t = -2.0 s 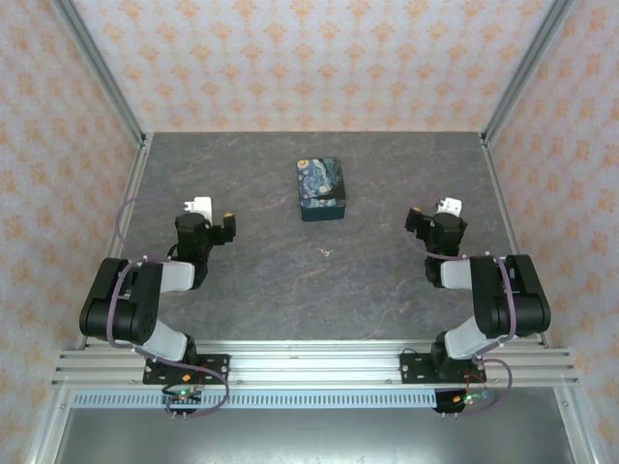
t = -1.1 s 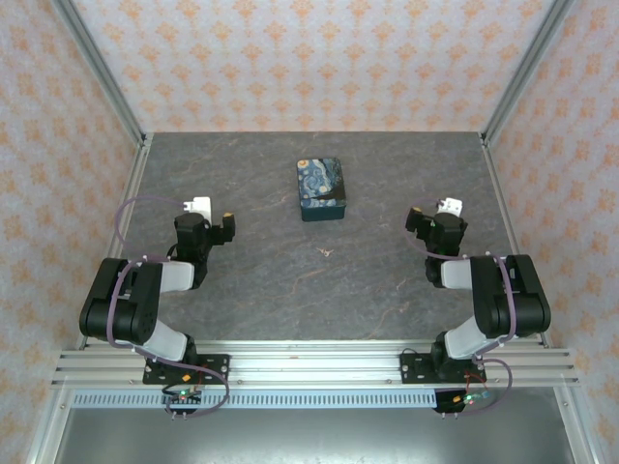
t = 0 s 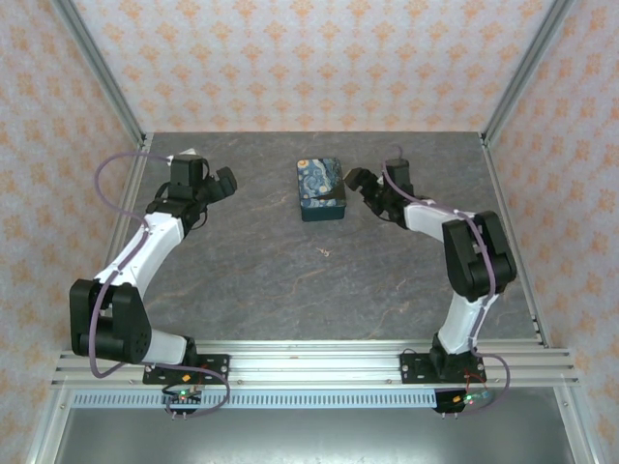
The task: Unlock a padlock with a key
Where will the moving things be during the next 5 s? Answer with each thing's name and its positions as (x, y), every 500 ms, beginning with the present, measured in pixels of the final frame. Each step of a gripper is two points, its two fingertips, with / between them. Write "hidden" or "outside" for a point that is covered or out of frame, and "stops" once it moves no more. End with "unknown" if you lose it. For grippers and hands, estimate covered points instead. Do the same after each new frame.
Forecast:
Starry Night tin box: (321, 189) (295, 191) (295, 191) (295, 192) (302, 194) (311, 200) (318, 205) stops
small blue padlock: hidden hidden (312, 207) (312, 207) (310, 213) (314, 224) (319, 229) (322, 231) hidden hidden hidden
robot's left gripper: (200, 186)/(232, 174) (215, 193)/(246, 180) (236, 198)/(263, 181) (263, 205)/(288, 187) (276, 193)/(301, 177) (289, 198)/(315, 183) (294, 202)/(321, 189) (292, 195)/(320, 184) (271, 197)/(300, 186) (246, 221)/(275, 207) (231, 219)/(259, 202)
robot's right gripper: (343, 181)/(361, 192) (296, 201)/(311, 207) (316, 139)/(335, 144) (308, 163)/(323, 167) (316, 184)/(329, 190) (328, 200)/(340, 207) (334, 207)/(345, 215) (359, 189)/(381, 202) (373, 195)/(400, 205) (325, 250)/(340, 244) (313, 254)/(325, 246)

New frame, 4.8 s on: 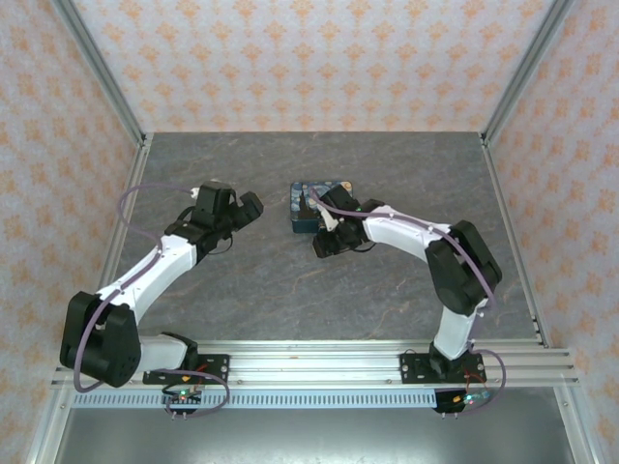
robot's right gripper: (316, 252)/(328, 245) (314, 255)/(324, 248) (308, 266)/(320, 258) (312, 266)/(325, 253) (308, 263)/(321, 251) (302, 263)/(316, 254) (307, 279)/(320, 270) (307, 272)/(321, 260) (314, 279)/(324, 264) (314, 277)/(323, 265) (314, 273)/(322, 264)

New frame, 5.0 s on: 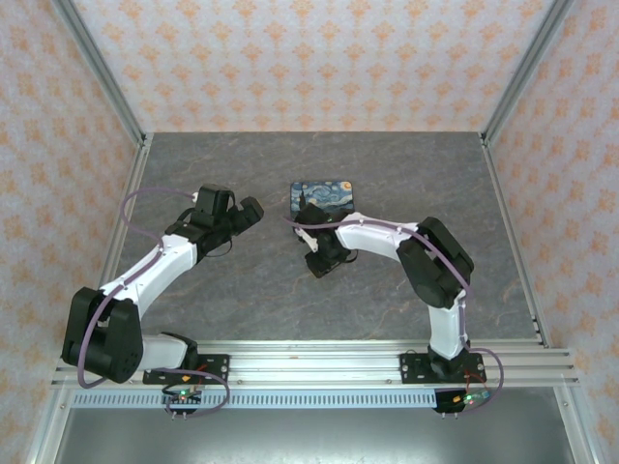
robot's left gripper: (235, 225)/(261, 208) (237, 226)/(263, 209) (242, 235)/(266, 218) (242, 235)/(266, 217) (243, 236)/(267, 218) (244, 234)/(268, 216) (244, 234)/(268, 216) (245, 234)/(268, 216) (245, 234)/(268, 216) (253, 235)/(276, 217) (274, 242)/(296, 224)
robot's right gripper: (314, 273)/(322, 264) (312, 264)/(312, 264) (314, 269)/(315, 268) (309, 268)/(319, 261) (307, 269)/(317, 261) (308, 270)/(317, 262) (309, 271)/(316, 264) (312, 268)/(312, 268) (314, 270)/(314, 270) (314, 266)/(314, 266) (315, 257)/(315, 257)

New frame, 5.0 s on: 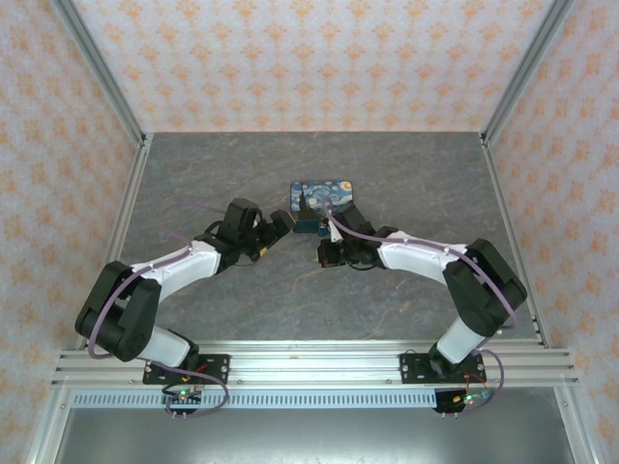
small metal keys on a ring: (317, 258) (319, 229) (321, 224) (324, 220) (327, 218) (330, 216) (331, 214) (331, 213) (334, 214) stops
robot's left gripper: (274, 242)/(296, 224) (301, 233)/(311, 218) (322, 223)/(328, 212) (323, 218)/(325, 215) (325, 215)/(325, 215) (340, 202)/(340, 202) (341, 203)/(341, 203) (342, 202)/(342, 202) (335, 204)/(345, 196) (326, 210)/(335, 194) (336, 220)/(343, 208)
robot's right gripper: (315, 257)/(315, 257) (321, 227)/(321, 227) (321, 221)/(321, 221) (322, 223)/(322, 223) (320, 222)/(327, 222) (341, 211)/(350, 213) (336, 213)/(342, 213) (333, 215)/(337, 215) (336, 215)/(336, 215) (342, 222)/(342, 222) (335, 218)/(335, 218)

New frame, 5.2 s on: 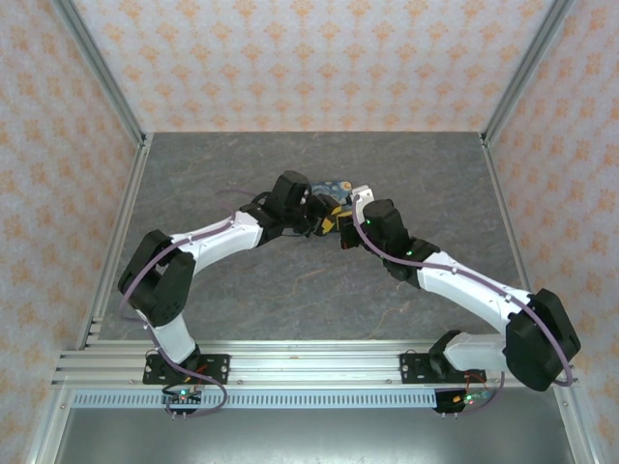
small metal keys on a ring: (336, 218) (335, 217) (337, 216) (333, 208) (335, 195) (331, 192) stops
robot's left gripper: (339, 222)/(345, 210) (343, 215)/(343, 214) (343, 211)/(343, 211) (338, 202)/(338, 202) (337, 186)/(337, 186) (332, 184)/(332, 184) stops
robot's right gripper: (336, 217)/(336, 217) (335, 218)/(335, 218) (346, 205)/(364, 199) (344, 198)/(353, 204) (342, 188)/(345, 197) (332, 198)/(333, 210) (327, 193)/(326, 205) (325, 193)/(325, 193) (326, 192)/(326, 194) (327, 194)/(326, 208) (324, 194)/(323, 205)

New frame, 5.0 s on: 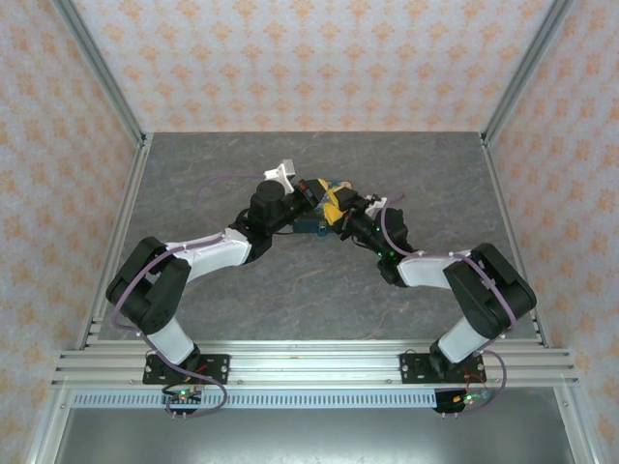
small metal keys on a ring: (328, 191) (327, 192) (325, 200) (324, 210) (324, 213) (325, 212) (326, 211) (327, 200) (331, 189) stops
robot's left gripper: (331, 184)/(331, 184) (331, 184)/(331, 184) (324, 188)/(333, 179) (317, 206)/(324, 191) (325, 213)/(328, 205) (328, 211)/(330, 206) (331, 206)/(331, 206) (327, 194)/(327, 194) (334, 185)/(334, 185) stops
robot's right gripper: (324, 194)/(323, 204) (323, 191)/(322, 195) (323, 195)/(323, 195) (326, 209)/(326, 209) (324, 211)/(324, 211) (324, 211)/(324, 211) (329, 211)/(332, 221) (350, 192)/(357, 199) (331, 190)/(335, 194) (327, 190)/(328, 193) (326, 192)/(327, 195)

